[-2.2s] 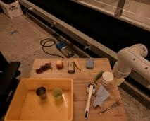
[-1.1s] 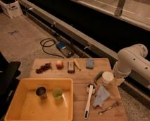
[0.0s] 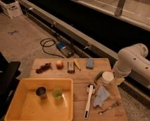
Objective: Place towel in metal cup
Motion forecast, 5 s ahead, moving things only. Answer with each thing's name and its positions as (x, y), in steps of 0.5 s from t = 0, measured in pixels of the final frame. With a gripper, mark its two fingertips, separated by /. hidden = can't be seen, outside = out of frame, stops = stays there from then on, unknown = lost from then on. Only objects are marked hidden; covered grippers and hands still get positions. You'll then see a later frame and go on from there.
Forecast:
gray-blue towel: (101, 97) (101, 97) (101, 97) (101, 97) (101, 97) (101, 97) (100, 97) (100, 98) (100, 99) (99, 96) (95, 88)
robot's right gripper: (116, 85)/(112, 71) (108, 85)/(102, 71) (106, 92)/(99, 78) (106, 92)/(99, 78) (107, 95)/(100, 82) (106, 98)/(100, 85) (104, 101)/(97, 89) (102, 100)/(98, 91) (101, 96)/(100, 95) (100, 93)/(100, 92) (99, 82)/(98, 81)

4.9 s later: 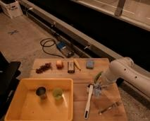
gray-blue towel: (97, 90) (85, 81) (81, 79) (78, 79) (70, 80) (53, 83) (45, 86) (42, 87) (39, 91) (39, 94) (40, 95)
robot's right gripper: (100, 85)/(99, 84) (87, 75)/(87, 74) (83, 74)/(83, 73) (83, 74)/(83, 73) (70, 72)/(70, 71) (52, 75)/(51, 74) (42, 80)/(41, 80) (41, 80)/(40, 80) (37, 85)/(36, 84) (40, 91)/(33, 86) (45, 94)/(31, 84)

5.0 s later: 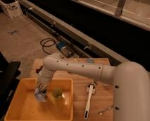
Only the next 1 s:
gray-blue towel: (40, 95) (39, 91) (39, 90)
robot's right gripper: (45, 94)/(31, 84) (46, 93)/(32, 83) (51, 85)/(36, 75)

